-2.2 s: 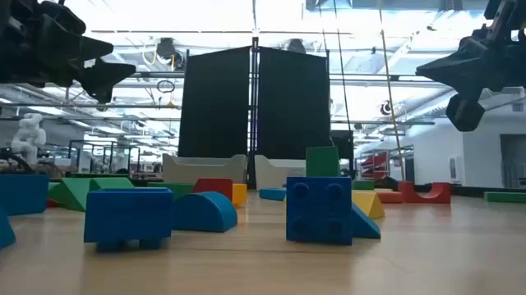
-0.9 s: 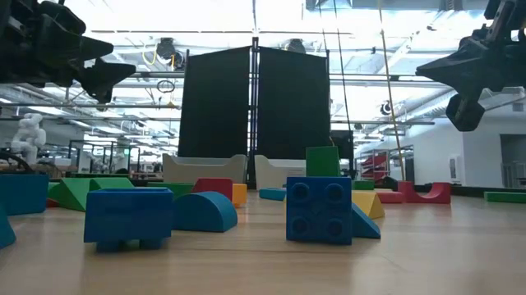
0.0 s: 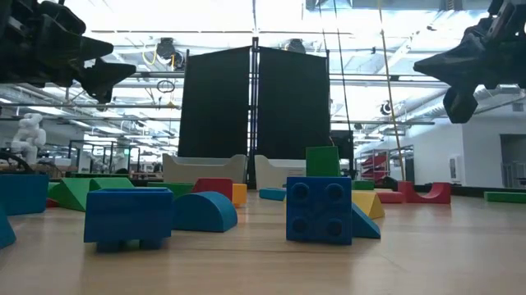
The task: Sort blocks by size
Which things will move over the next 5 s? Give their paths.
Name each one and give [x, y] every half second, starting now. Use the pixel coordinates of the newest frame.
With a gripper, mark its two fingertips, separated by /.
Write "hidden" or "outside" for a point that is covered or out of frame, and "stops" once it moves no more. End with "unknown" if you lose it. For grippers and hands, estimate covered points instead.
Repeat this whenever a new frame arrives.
robot's left gripper: [133, 56]/[112, 36] [133, 16]/outside outside outside outside [130, 81]/[145, 61] [98, 139]/[125, 133] [105, 159]/[133, 156] [108, 177]/[126, 178] [144, 166]/[150, 165] [186, 122]/[191, 122]
robot's right gripper: [415, 67]/[415, 68] [413, 59]/[413, 59] [413, 53]/[413, 53] [413, 54]/[413, 54] [421, 20]/[421, 21] [422, 18]/[420, 23] [419, 27]/[413, 45] [419, 29]/[412, 47] [418, 32]/[412, 50] [416, 39]/[411, 56] [416, 42]/[410, 59]

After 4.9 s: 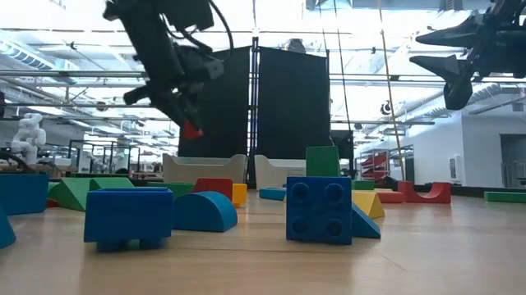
dark green block: [99, 187] [99, 187] [99, 187] [99, 187] [99, 187] [99, 187] [136, 171] [198, 130] [211, 121] hidden hidden
robot's left gripper: [190, 120]/[195, 119] [182, 127]/[186, 127] [184, 131]/[199, 127] [146, 117]/[163, 109] [106, 125]/[126, 119] [95, 158]/[111, 156] [105, 180]/[107, 180] [195, 124]/[199, 123] [190, 126]/[193, 127] [199, 127]/[211, 126] [202, 107]/[184, 94]
robot's right gripper: [416, 43]/[410, 59] [416, 42]/[410, 59] [416, 42]/[410, 59] [415, 45]/[410, 61] [415, 46]/[410, 63] [415, 46]/[410, 63] [415, 46]/[410, 63] [415, 46]/[410, 63] [414, 50]/[410, 67] stops

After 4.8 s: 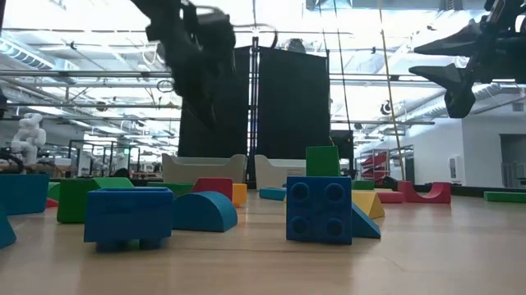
small green block: [170, 193] [170, 193] [170, 193] [170, 193] [170, 193] [172, 193] [200, 153] [193, 140] hidden hidden hidden
robot's left gripper: [210, 120]/[204, 110] [200, 93]/[173, 80] [190, 121]/[159, 110] [201, 135]/[171, 128] [205, 168]/[175, 167] [182, 204]/[167, 204] [202, 152]/[199, 151] [181, 133]/[187, 133] [185, 132]/[199, 133] [226, 109]/[223, 96] [244, 130]/[239, 118]
robot's right gripper: [414, 53]/[410, 70] [414, 53]/[410, 70] [414, 53]/[410, 70] [414, 53]/[410, 70] [414, 53]/[410, 70] [414, 54]/[410, 71] [414, 57]/[410, 74] [413, 63]/[410, 79] stops

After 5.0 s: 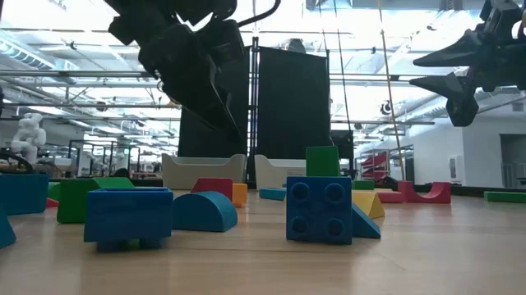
small yellow-orange block: [235, 194] [235, 194] [235, 194] [236, 194] [230, 154] [215, 126] [200, 129] hidden hidden hidden hidden
robot's left gripper: [244, 130]/[239, 118] [245, 149]/[242, 140] [246, 163]/[244, 160] [237, 196]/[238, 198] [229, 173]/[230, 174] [205, 107]/[211, 107] [195, 134]/[201, 135] [216, 120]/[225, 118] [270, 78]/[259, 65] [324, 92]/[308, 77] [348, 147]/[336, 137]
robot's right gripper: [413, 65]/[410, 82] [413, 67]/[410, 84] [414, 72]/[411, 88] [414, 72]/[411, 88] [414, 72]/[411, 88] [409, 78]/[409, 93] stops

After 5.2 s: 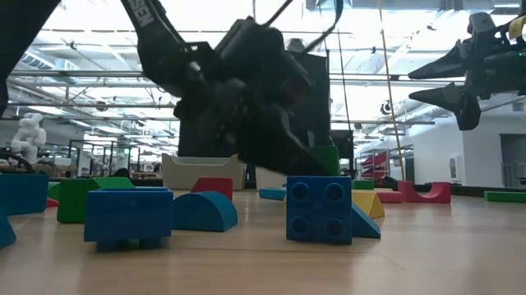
large green triangular block: [84, 201] [84, 201] [84, 201] [84, 201] [84, 201] [84, 201] [84, 201] [84, 201] [81, 201] [72, 200] [77, 196]
tall green block: [323, 175] [325, 174] [273, 157] [222, 139] hidden hidden hidden hidden hidden hidden hidden
robot's left gripper: [346, 174]/[338, 169] [328, 185]/[326, 185] [266, 99]/[268, 99] [209, 129]/[211, 129] [203, 124]/[210, 121] [163, 116]/[144, 92] [182, 96]/[131, 87] [198, 144]/[138, 148] [199, 163]/[132, 171] [184, 167]/[105, 172] [192, 177]/[122, 189]
robot's right gripper: [408, 78]/[409, 96] [408, 78]/[409, 96] [407, 81]/[408, 99] [405, 89]/[407, 106] stops

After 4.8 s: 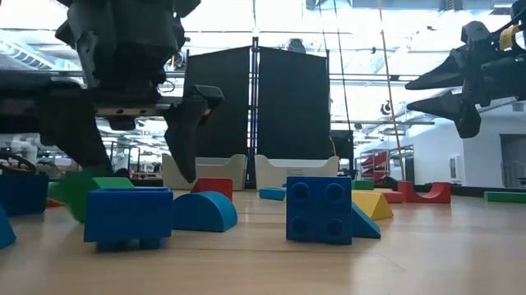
large green triangular block: [82, 196] [70, 197] stops
small blue block: [143, 198] [143, 198] [143, 198] [176, 165] [209, 131] hidden hidden hidden hidden hidden hidden
robot's left gripper: [196, 167]/[127, 180] [196, 185]/[123, 199] [188, 198]/[136, 207] [209, 185]/[189, 188] [229, 120]/[231, 121] [205, 133]/[212, 134] [183, 114]/[189, 105] [117, 122]/[142, 116] [62, 145]/[94, 145] [38, 167]/[72, 170] [45, 188]/[67, 191]

